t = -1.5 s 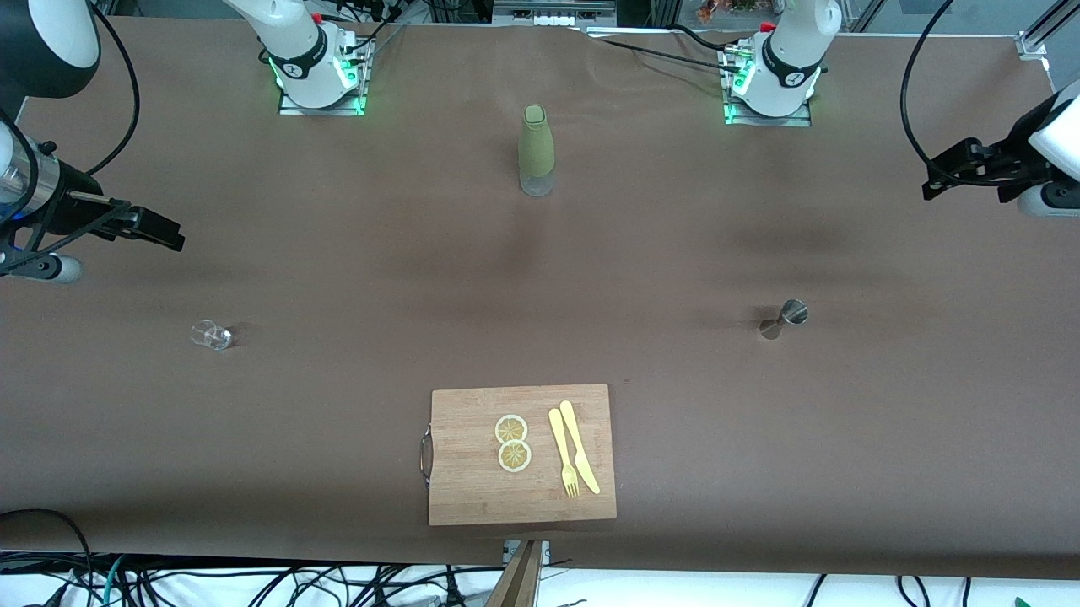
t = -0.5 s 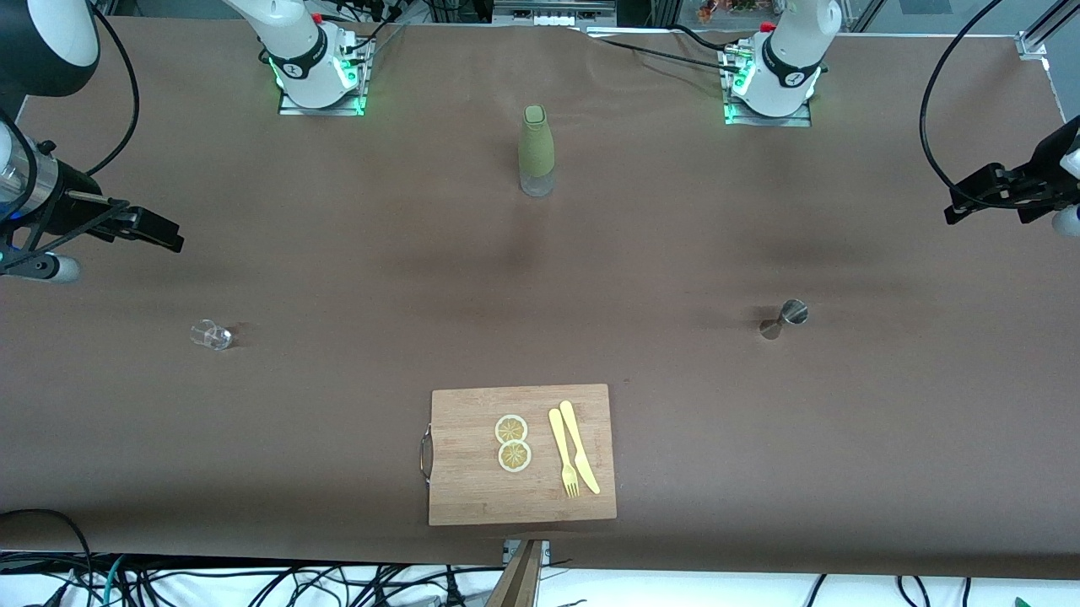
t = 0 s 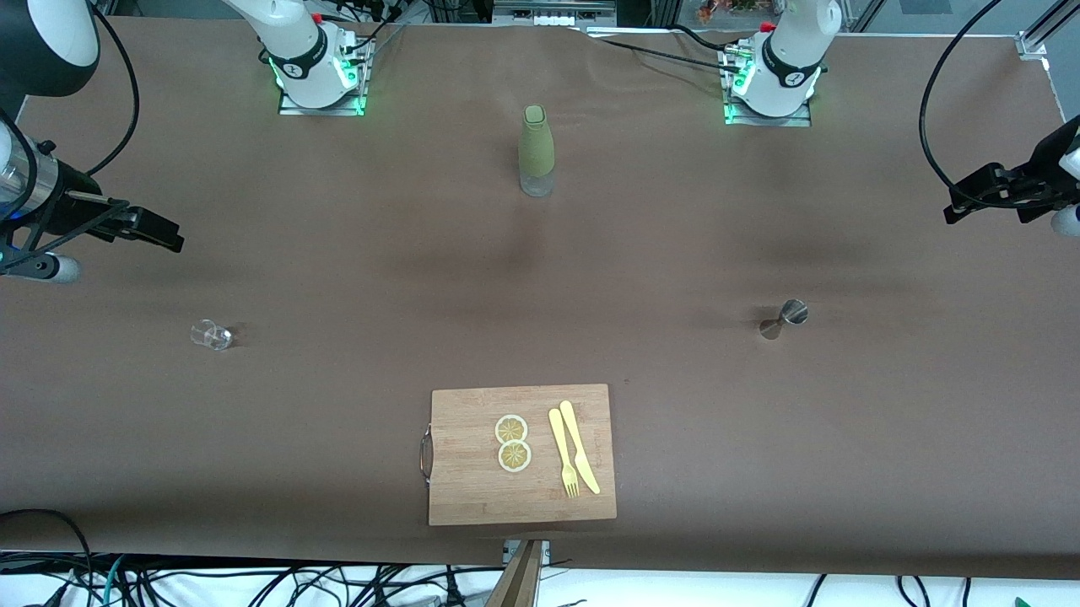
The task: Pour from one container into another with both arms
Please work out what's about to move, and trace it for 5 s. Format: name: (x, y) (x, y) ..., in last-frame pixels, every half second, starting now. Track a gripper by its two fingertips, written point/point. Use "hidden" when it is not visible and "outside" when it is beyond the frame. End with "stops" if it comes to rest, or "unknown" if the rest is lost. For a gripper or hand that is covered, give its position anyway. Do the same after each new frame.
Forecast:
robot's left gripper: (949, 217)/(1016, 216) (951, 208)/(1020, 212) (963, 197)/(1035, 215) (998, 190)/(1054, 230) (1001, 205)/(1034, 256) (977, 220)/(994, 276) (949, 235)/(957, 290) (919, 249)/(922, 302) (876, 273)/(877, 323) (851, 290)/(855, 337) (807, 301)/(815, 346)
robot's right gripper: (114, 236)/(176, 246) (114, 236)/(176, 246) (114, 236)/(176, 246) (114, 236)/(176, 246) (114, 239)/(176, 248) (87, 278)/(144, 256) (107, 301)/(133, 259) (166, 321)/(175, 274) (179, 332)/(185, 286) (175, 352)/(186, 308) (186, 357)/(197, 313)

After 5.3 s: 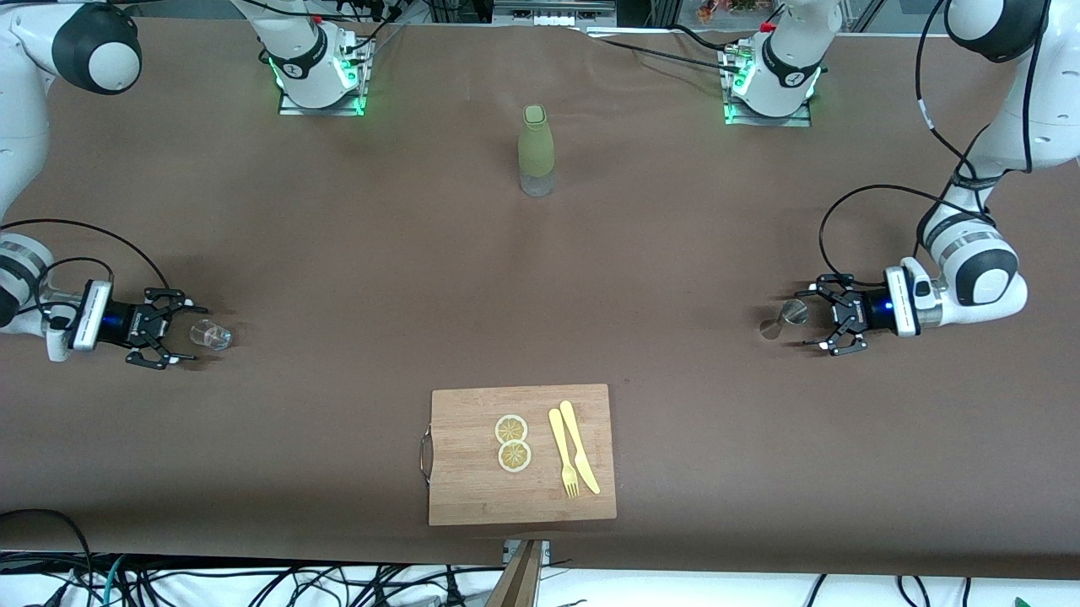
small clear glass: (211, 336) (211, 336) (211, 336) (211, 340) (215, 343) (241, 343) (282, 337) (329, 327) (379, 317) (430, 306) (468, 294)
metal jigger: (783, 319) (783, 319) (783, 319) (783, 318) (783, 315) (782, 316) (766, 320) (722, 320) (665, 317) (608, 314) (570, 312)
robot's left gripper: (795, 299)/(803, 343) (772, 298)/(781, 341) (763, 300)/(772, 341) (759, 312)/(763, 333) (759, 320)/(760, 325) (759, 321)/(760, 325) (745, 328)/(746, 332) (700, 327)/(700, 331) (637, 325)/(637, 329) (584, 319)/(585, 323) (544, 320)/(545, 324)
robot's right gripper: (196, 356)/(206, 312) (203, 359)/(214, 315) (213, 357)/(221, 321) (219, 351)/(224, 328) (221, 356)/(225, 332) (255, 355)/(254, 330) (297, 349)/(293, 322) (336, 342)/(331, 314) (379, 331)/(375, 303) (429, 321)/(428, 293) (467, 311)/(467, 283)

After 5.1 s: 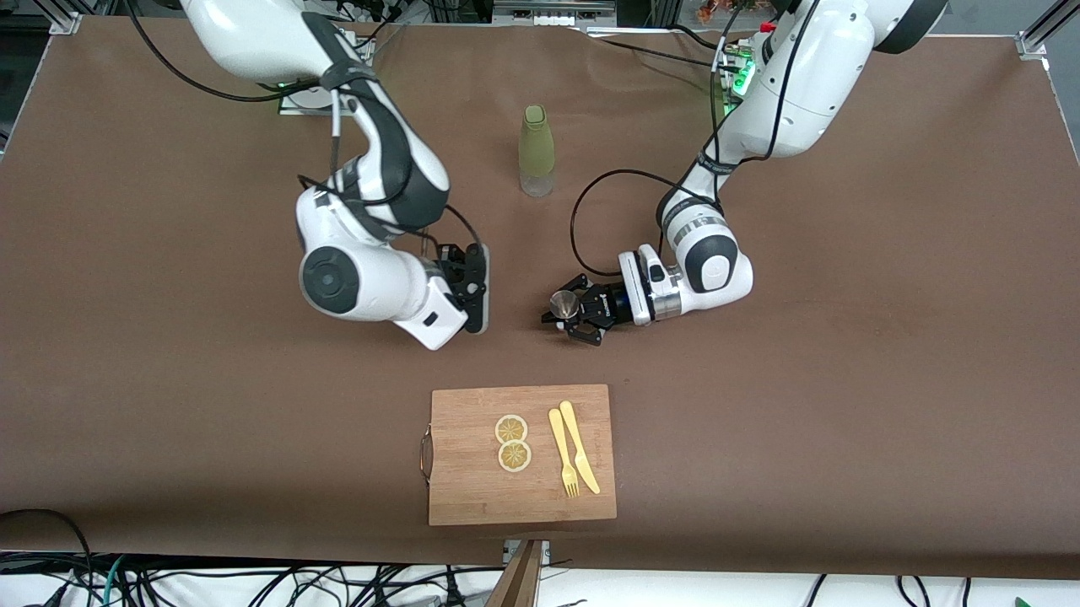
small clear glass: (478, 290) (510, 283) hidden hidden hidden hidden hidden hidden (533, 290) (476, 307) (395, 321)
metal jigger: (562, 312) (545, 309) (541, 307) (537, 306) (533, 305) (533, 305) (533, 305) (533, 306) (533, 307) (535, 312) (555, 330)
robot's left gripper: (540, 321)/(541, 325) (524, 318)/(525, 322) (512, 314)/(513, 318) (509, 314)/(511, 318) (505, 311)/(506, 314) (505, 312)/(507, 315) (507, 313)/(508, 317) (506, 314)/(507, 318) (505, 315)/(506, 319) (505, 316)/(506, 319) (534, 347)/(535, 351)
robot's right gripper: (471, 307)/(472, 280) (488, 298)/(490, 271) (494, 292)/(496, 265) (496, 292)/(498, 266) (499, 292)/(500, 266) (500, 293)/(500, 267) (501, 295)/(501, 269) (503, 297)/(504, 272) (508, 303)/(510, 277) (477, 321)/(480, 294) (406, 341)/(409, 313)

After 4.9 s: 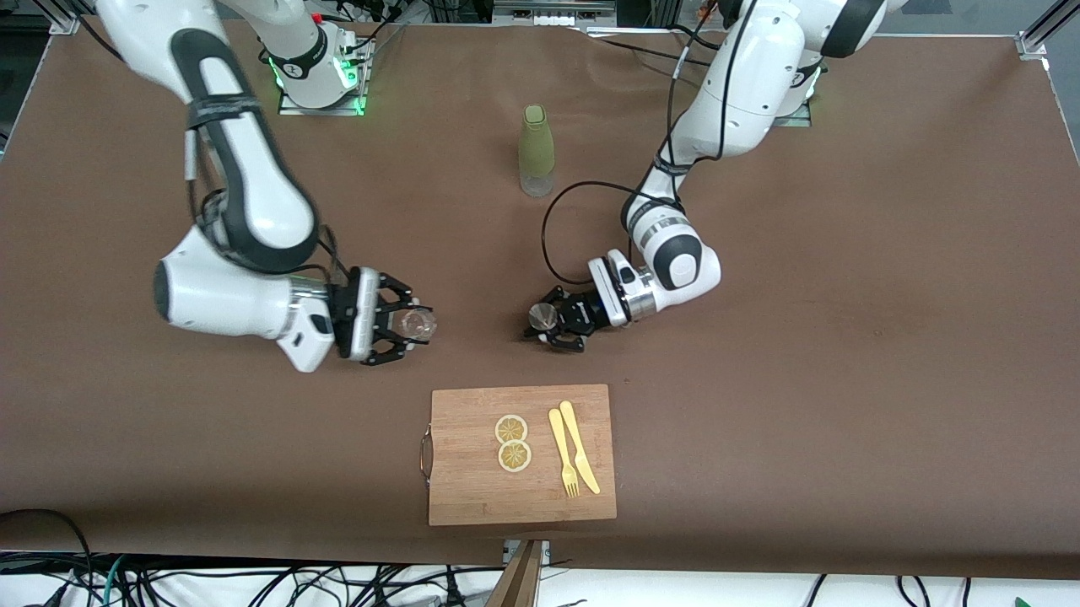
small clear glass: (417, 324) (322, 314) (283, 310) (271, 312) (261, 314) stops
metal jigger: (542, 322) (601, 358) (676, 373) (736, 364) (789, 354) (809, 335) (821, 317) (830, 310) stops
robot's left gripper: (524, 337)/(525, 341) (578, 372)/(580, 376) (649, 385)/(651, 389) (714, 381)/(715, 385) (754, 365)/(755, 370) (781, 342)/(782, 346) (793, 324)/(794, 328) (805, 316)/(806, 320) (801, 313)/(801, 317) stops
robot's right gripper: (424, 341)/(427, 313) (339, 331)/(339, 304) (297, 323)/(297, 299) (282, 320)/(283, 297) (272, 326)/(273, 303) (269, 335)/(271, 305) (247, 346)/(252, 304) (193, 346)/(199, 298) (207, 326)/(231, 277) (238, 298)/(288, 266) (209, 239)/(270, 238)

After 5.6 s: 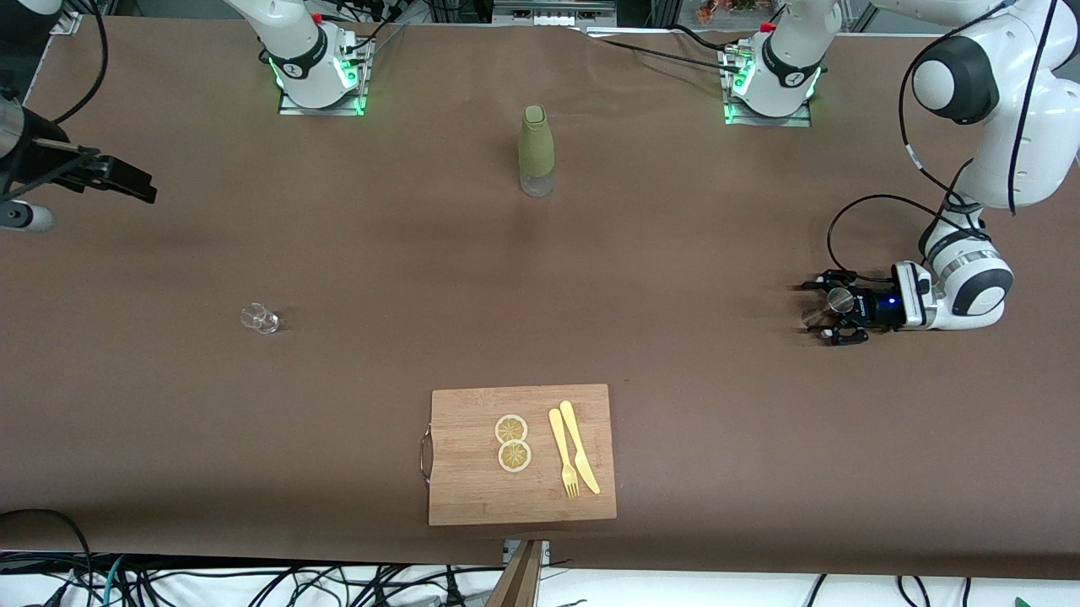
robot's left gripper: (803, 289)/(809, 329) (814, 291)/(821, 332) (840, 292)/(847, 333) (874, 291)/(879, 333) (923, 282)/(923, 331) (959, 265)/(963, 320) (952, 250)/(961, 308) (913, 231)/(932, 288) (899, 227)/(940, 268) (885, 209)/(952, 227) (888, 204)/(955, 216)
robot's right gripper: (86, 187)/(151, 197) (83, 206)/(148, 212) (75, 218)/(137, 225) (72, 220)/(131, 228) (59, 228)/(120, 236) stops

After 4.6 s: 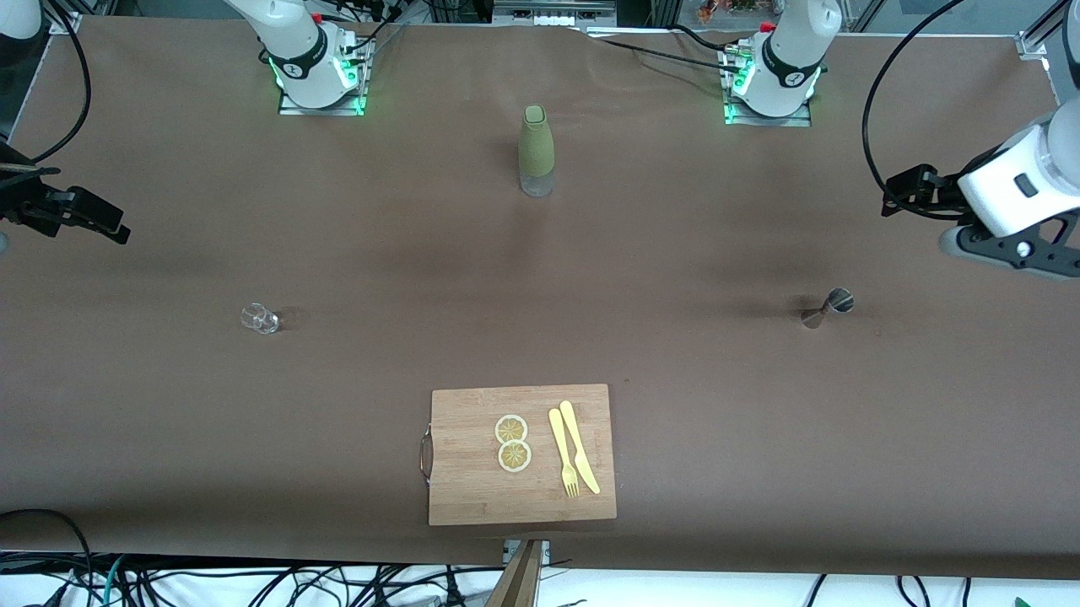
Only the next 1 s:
robot's left gripper: (887, 209)/(955, 226) (888, 203)/(954, 215) (904, 209)/(973, 212)

